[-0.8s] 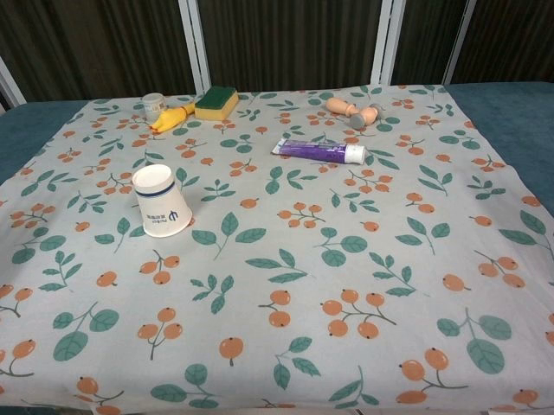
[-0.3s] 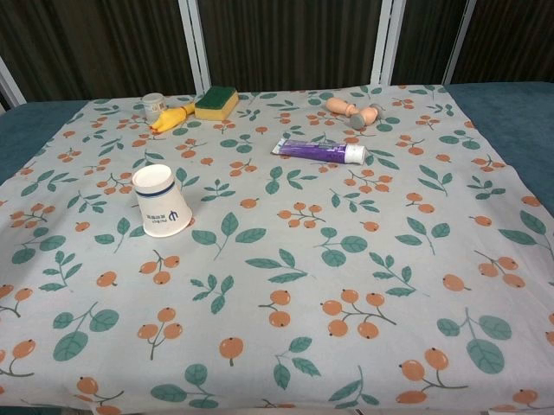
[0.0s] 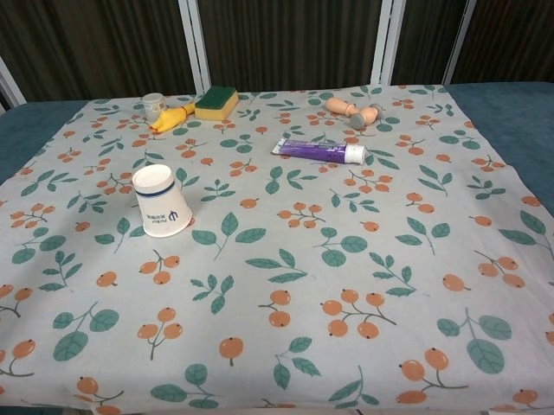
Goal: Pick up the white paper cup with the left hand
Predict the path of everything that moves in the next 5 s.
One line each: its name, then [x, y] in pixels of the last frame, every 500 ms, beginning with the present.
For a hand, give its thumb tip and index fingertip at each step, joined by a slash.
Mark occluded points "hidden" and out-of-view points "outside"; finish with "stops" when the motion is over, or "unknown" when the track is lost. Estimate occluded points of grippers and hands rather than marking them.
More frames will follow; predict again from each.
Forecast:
white paper cup: [162, 201] [162, 201] [162, 201] [162, 201] [161, 198] [191, 177] [191, 180] [182, 186] stops
five-fingered robot hand: outside outside [151, 205]/[208, 151] [148, 213]/[196, 178] [152, 206]/[182, 190] [184, 182]/[205, 163] [184, 181]/[198, 161] [176, 187]/[190, 140] [174, 196]/[207, 144] [175, 205]/[222, 156] [180, 207]/[223, 169]

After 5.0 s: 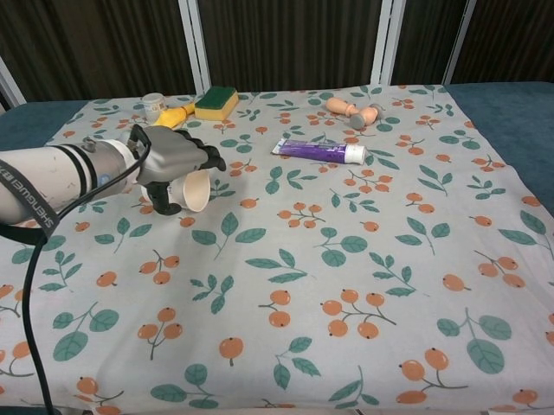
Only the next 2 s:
white paper cup: [180, 187] [179, 182] [191, 163] [184, 165] [169, 177]
five-fingered robot hand: [180, 207]/[223, 169] [186, 197]/[203, 185] [195, 164]/[208, 150] [184, 158]/[195, 143] [172, 170]/[182, 143]

